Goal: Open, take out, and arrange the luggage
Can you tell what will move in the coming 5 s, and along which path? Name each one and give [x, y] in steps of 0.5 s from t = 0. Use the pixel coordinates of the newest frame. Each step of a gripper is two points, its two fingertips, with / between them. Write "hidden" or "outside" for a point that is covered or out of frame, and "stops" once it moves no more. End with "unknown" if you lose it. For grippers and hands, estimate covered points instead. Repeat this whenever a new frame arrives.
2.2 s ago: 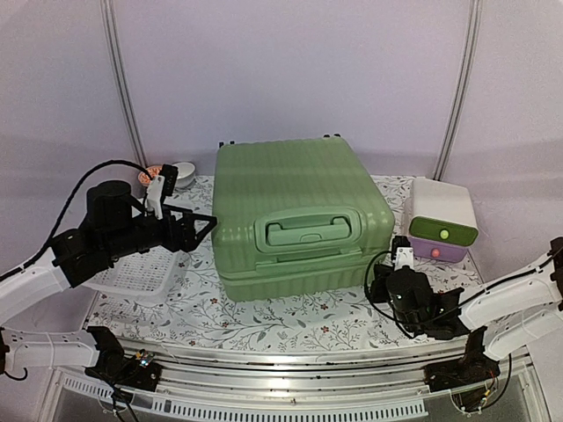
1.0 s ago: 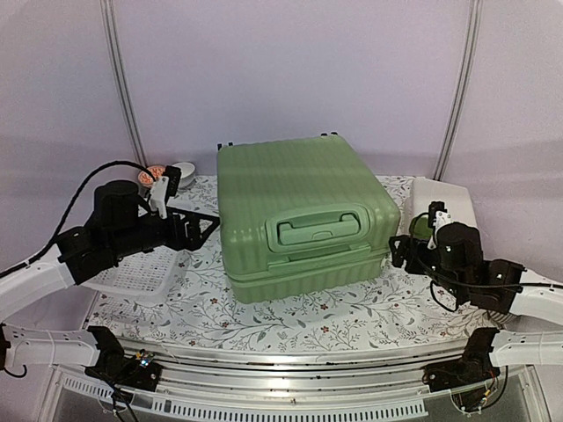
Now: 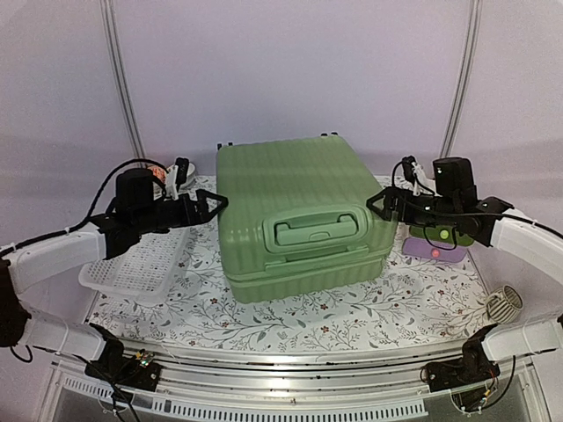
green hard-shell suitcase: [301, 215] [280, 219] stops
robot's left gripper: [206, 206]/[226, 201] [205, 182]/[226, 174] [182, 176]/[203, 172] [203, 204]/[214, 218] [243, 240]/[252, 263] [258, 262]/[267, 287] [258, 263]/[268, 287] [257, 264]/[268, 292] [267, 272]/[276, 303] [262, 254]/[274, 282] [266, 258]/[271, 271]
robot's right gripper: [364, 206]/[389, 211] [342, 245]/[365, 239] [363, 260]/[388, 256] [362, 278]/[382, 274] [357, 296]/[368, 290] [348, 300]/[357, 294] [336, 296]/[343, 293] [345, 290]/[346, 290] [356, 291]/[357, 291] [356, 291]/[357, 291] [366, 287]/[367, 286]

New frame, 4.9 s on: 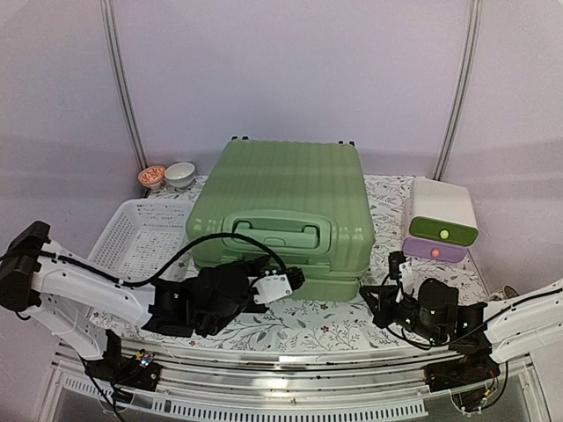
green hard-shell suitcase: [283, 218] [282, 218] [284, 217] [284, 217] [284, 217] [285, 217] [284, 217] [279, 221] [271, 227] [267, 233] [269, 240]
robot's left gripper: [267, 256]/[274, 273] [247, 257]/[251, 265] [239, 258]/[247, 272] [256, 267]/[264, 289] [273, 257]/[281, 282] [286, 255]/[291, 276] [291, 256]/[292, 265] [271, 263]/[273, 273] [252, 275]/[255, 286] [244, 283]/[247, 295] [245, 302]/[247, 313]
robot's right gripper: [361, 289]/[363, 289] [378, 276]/[379, 276] [372, 276]/[374, 275] [375, 273]/[376, 272] [375, 273]/[376, 273] [375, 273]/[376, 272] [377, 272]/[378, 271] [373, 274]/[374, 274] [365, 274]/[365, 273] [366, 253]/[366, 253] [377, 242]/[378, 242]

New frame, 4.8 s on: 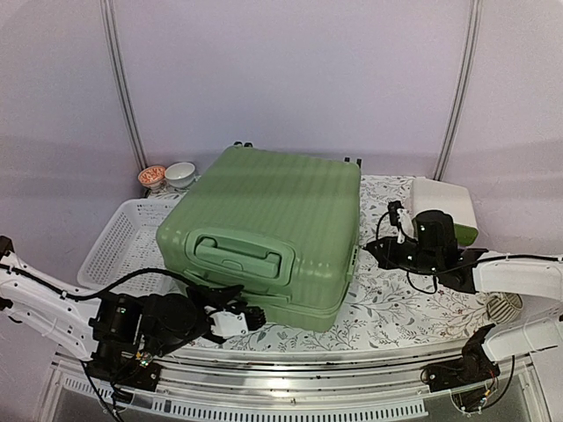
green hard-shell suitcase: [267, 236] [271, 245] [280, 250] [289, 248] [290, 248] [290, 248] [289, 242] [291, 229] [297, 214] stops
robot's left gripper: [243, 292]/[245, 304] [247, 309]/[249, 320] [240, 320]/[242, 329] [231, 301]/[244, 330] [188, 246]/[208, 261] [189, 270]/[209, 273] [203, 285]/[223, 283] [204, 251]/[223, 246] [197, 215]/[218, 206] [191, 206]/[209, 196] [200, 241]/[216, 234]
robot's right gripper: [371, 245]/[372, 245] [382, 243]/[383, 243] [389, 225]/[390, 225] [395, 210]/[399, 212] [396, 179]/[417, 188] [384, 156]/[402, 179] [363, 166]/[383, 187] [369, 166]/[391, 183] [376, 184]/[398, 199] [389, 205]/[417, 216] [373, 169]/[399, 176]

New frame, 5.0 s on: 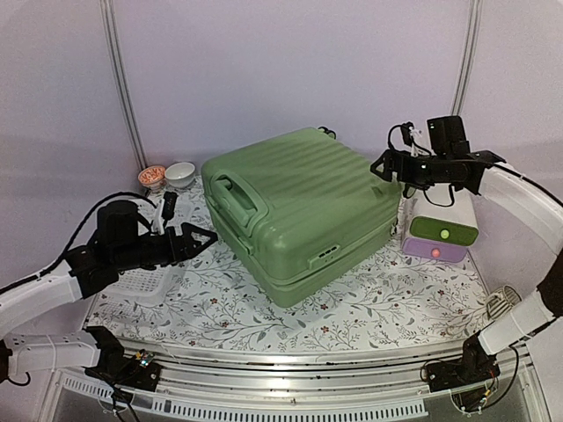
robot's left gripper: [202, 244]/[217, 237] [214, 251]/[226, 244] [219, 230]/[233, 220] [191, 201]/[211, 188] [185, 194]/[202, 184] [202, 263]/[212, 258] [213, 278]/[227, 272] [205, 240]/[223, 229] [206, 214]/[224, 202] [215, 229]/[230, 225] [239, 254]/[254, 259]
robot's right gripper: [370, 169]/[396, 176] [375, 162]/[401, 168] [370, 174]/[390, 177] [361, 210]/[381, 210] [369, 206]/[394, 207] [364, 200]/[390, 201] [355, 207]/[378, 208] [347, 213]/[370, 211] [358, 247]/[381, 241] [376, 270]/[397, 267] [365, 282]/[382, 277]

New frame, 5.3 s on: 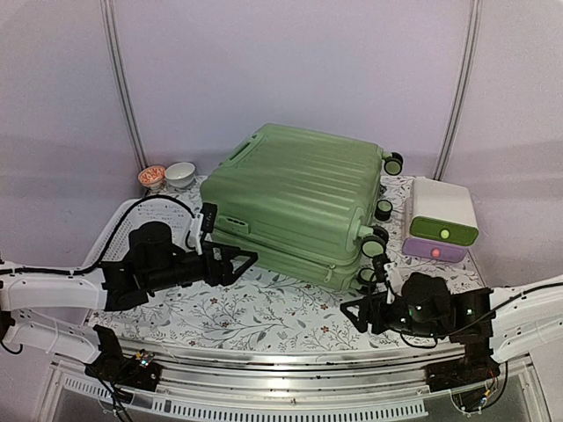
green hard-shell suitcase: [293, 206] [293, 206] [293, 206] [293, 206] [296, 207] [302, 211] stops
robot's left gripper: [240, 250]/[257, 256] [228, 249]/[245, 255] [219, 252]/[236, 260] [210, 247]/[227, 257] [208, 249]/[226, 258] [217, 255]/[236, 263] [228, 248]/[249, 255] [228, 247]/[249, 255] [228, 246]/[249, 255] [226, 243]/[247, 253] [224, 242]/[247, 252]
robot's right gripper: [341, 306]/[362, 300] [320, 294]/[343, 295] [315, 277]/[336, 282] [319, 273]/[328, 276] [331, 280]/[333, 280] [363, 286]/[368, 284] [342, 297]/[348, 295] [360, 297]/[373, 294] [359, 286]/[376, 283] [350, 285]/[370, 284] [361, 280]/[377, 282]

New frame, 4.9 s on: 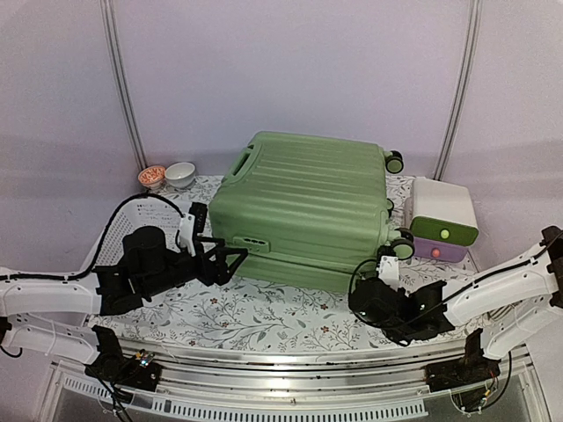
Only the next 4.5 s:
robot's right gripper: [357, 282]/[374, 283] [387, 275]/[398, 277] [367, 286]/[379, 282] [362, 287]/[374, 282] [360, 284]/[370, 280] [359, 284]/[367, 281] [359, 291]/[368, 288] [354, 286]/[363, 283] [352, 283]/[360, 281] [352, 282]/[358, 280]

